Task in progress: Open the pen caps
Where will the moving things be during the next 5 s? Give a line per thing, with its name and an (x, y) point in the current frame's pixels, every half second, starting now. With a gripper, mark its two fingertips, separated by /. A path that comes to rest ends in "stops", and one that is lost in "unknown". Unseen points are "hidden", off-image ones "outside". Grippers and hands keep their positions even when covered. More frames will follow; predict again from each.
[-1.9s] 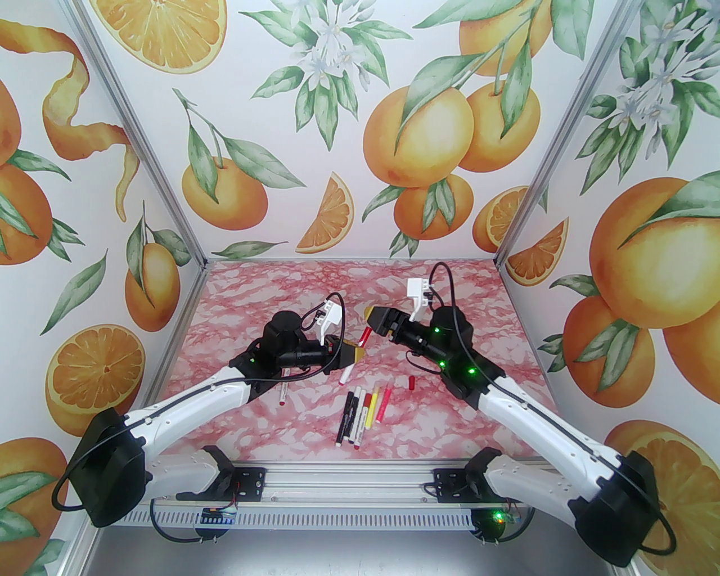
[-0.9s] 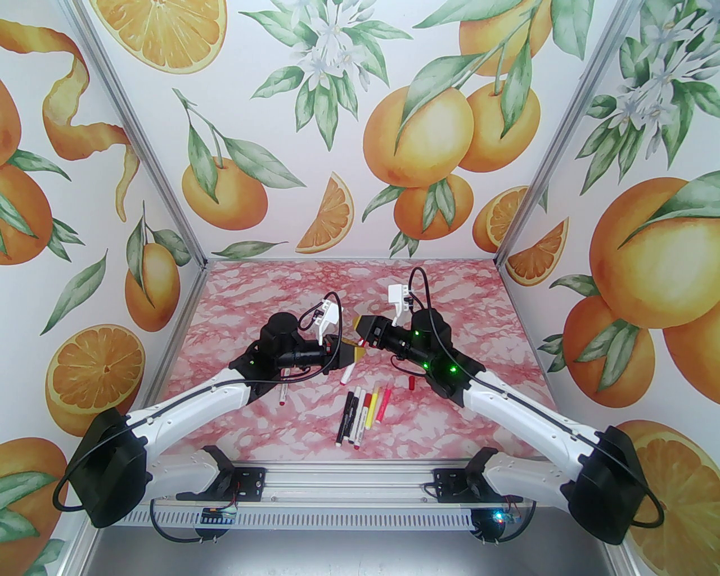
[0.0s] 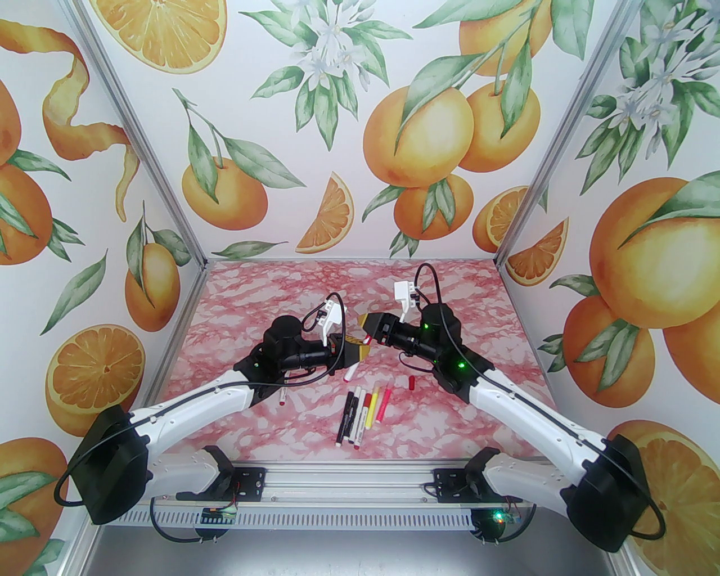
white marker with red tip: (358, 358) (361, 356) (363, 353) (364, 350) (365, 348) (366, 346) (367, 345) (371, 338) (386, 313) (379, 320) (367, 335)
red pen cap: (369, 334) (372, 332) (374, 330) (376, 328) (378, 326) (379, 325) (381, 323) (385, 318) (400, 296) (390, 302) (374, 315)
left gripper: (369, 345)/(367, 357) (372, 343)/(369, 354) (374, 341)/(371, 351) (375, 338)/(373, 348) (377, 336)/(374, 347) (377, 334)/(375, 345) (378, 333)/(376, 344) (378, 335)/(375, 346) (377, 350)/(372, 363) stops
right gripper: (360, 315)/(360, 327) (363, 312)/(363, 324) (366, 309)/(365, 322) (368, 306)/(367, 320) (370, 304)/(369, 318) (372, 303)/(370, 316) (373, 301)/(372, 314) (379, 295)/(379, 307) (401, 266)/(400, 278) (389, 272)/(388, 284) (369, 287)/(368, 300)

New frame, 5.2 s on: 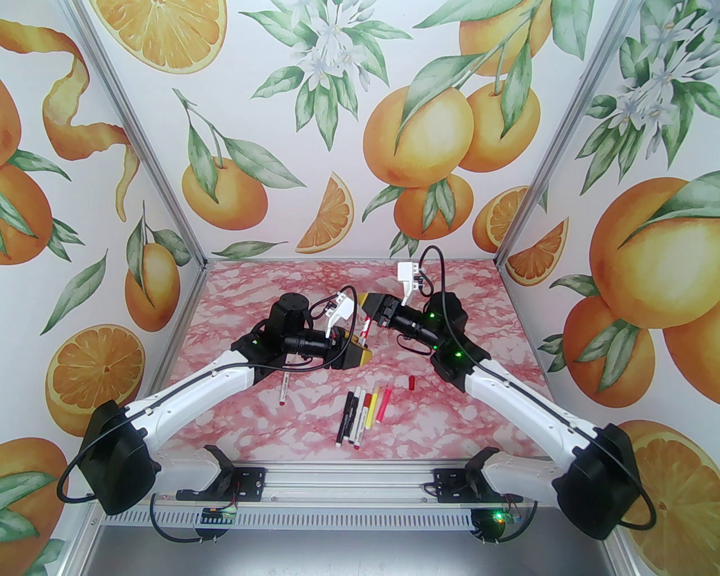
white marker with red tip: (362, 341) (357, 347) (359, 350) (366, 359) (361, 361) (345, 364) (330, 367) (327, 369) (324, 372) (319, 375) (305, 385)
red pen cap: (368, 321) (364, 326) (367, 328) (392, 300) (395, 296) (407, 335) (421, 373) (422, 379) (423, 385) stops
left gripper: (372, 352)/(366, 364) (370, 346)/(366, 358) (372, 349)/(368, 359) (376, 367)/(371, 376) (371, 367)/(365, 377) (354, 366)/(349, 376) (339, 367)/(334, 376) (336, 371)/(331, 379) (332, 374)/(327, 382) (327, 379)/(321, 385) (314, 387)/(307, 392)
right gripper: (361, 294)/(360, 306) (357, 299)/(356, 311) (361, 302)/(359, 315) (380, 280)/(380, 291) (384, 279)/(383, 290) (399, 322)/(399, 331) (414, 363)/(416, 371) (414, 366)/(418, 374) (415, 369)/(419, 377) (416, 372)/(421, 380) (420, 375)/(426, 382)

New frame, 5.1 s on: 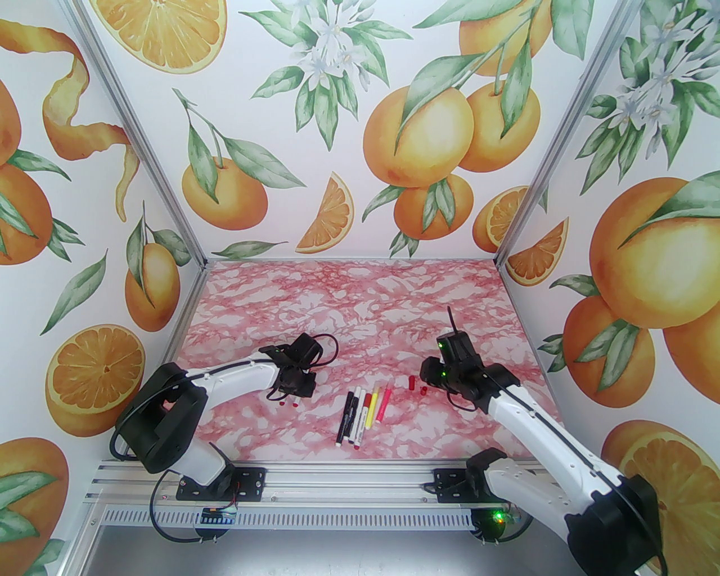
left gripper: (312, 389)/(304, 394) (312, 389)/(304, 394) (312, 389)/(304, 394) (312, 389)/(302, 393) (313, 386)/(300, 390) (317, 379)/(306, 385) (324, 380)/(313, 387) (336, 389)/(324, 396) (352, 402)/(338, 410) (354, 407)/(342, 413) (350, 412)/(341, 415)
right gripper: (421, 376)/(428, 383) (421, 380)/(429, 386) (420, 384)/(428, 390) (420, 386)/(428, 391) (421, 377)/(426, 384) (419, 372)/(424, 381) (422, 370)/(427, 380) (417, 367)/(421, 378) (406, 365)/(409, 375) stops

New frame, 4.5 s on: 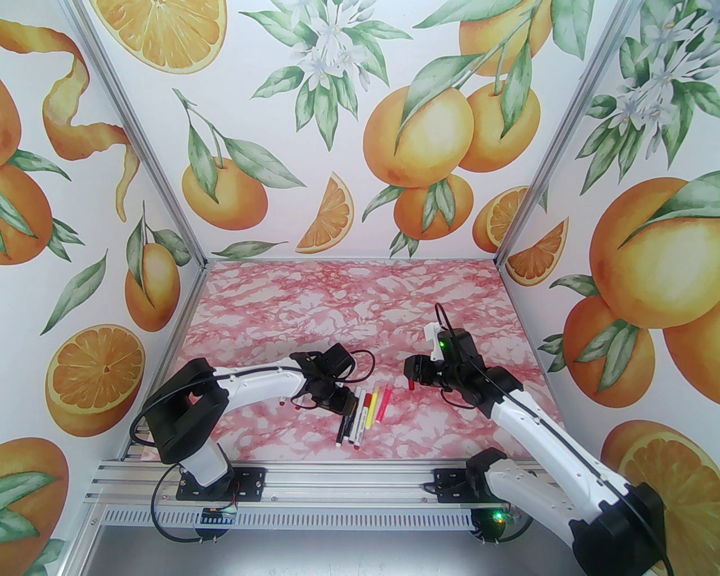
black marker: (344, 419) (342, 420) (333, 417) (349, 376) (360, 373) (361, 375) (361, 376) (362, 378) (361, 374) (360, 376) (360, 380)
black pen cap: (349, 399) (348, 399) (343, 399) (356, 354) (367, 350) (368, 351) (370, 352) (371, 353) (371, 350) (370, 353) (372, 357)
left gripper: (354, 407)/(342, 413) (350, 412)/(341, 415) (341, 412)/(333, 415) (356, 363)/(351, 372) (367, 361)/(361, 370) (370, 362)/(364, 372) (373, 363)/(368, 373) (376, 364)/(371, 375) (379, 366)/(373, 375) (377, 368)/(371, 378) (377, 374)/(372, 382)
right gripper: (405, 364)/(407, 375) (406, 364)/(408, 375) (406, 363)/(408, 375) (394, 356)/(394, 367) (377, 339)/(376, 351) (374, 339)/(373, 351) (371, 339)/(370, 352) (368, 339)/(367, 352) (368, 335)/(365, 348) (367, 337)/(364, 350) (368, 342)/(365, 354)

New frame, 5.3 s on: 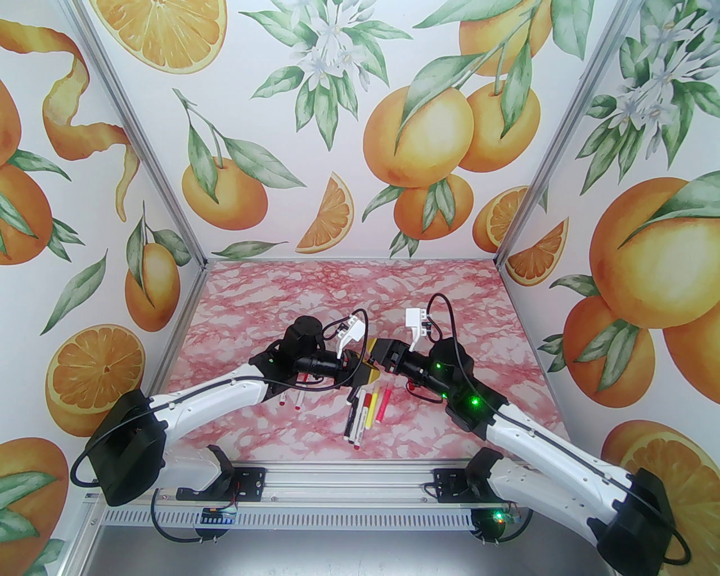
black marker: (360, 379) (363, 377) (363, 378) (359, 399) (338, 387) (319, 377) (319, 379) (317, 382) (315, 385) stops
black pen cap: (372, 357) (376, 354) (381, 349) (408, 319) (416, 351) (419, 383) (419, 393) stops
left gripper: (379, 372)/(372, 381) (382, 370)/(376, 379) (382, 372)/(375, 381) (377, 394)/(370, 403) (354, 378)/(348, 387) (335, 367)/(330, 377) (335, 369)/(330, 379) (332, 373)/(326, 382) (328, 378)/(321, 385) (325, 382)/(318, 389) (326, 385)/(318, 390)
right gripper: (370, 341)/(368, 353) (374, 339)/(371, 350) (378, 331)/(376, 343) (400, 303)/(400, 312) (409, 337)/(409, 346) (414, 374)/(418, 381) (414, 387)/(420, 392) (406, 383)/(411, 390) (396, 376)/(400, 385) (386, 370)/(388, 381) (379, 369)/(380, 381)

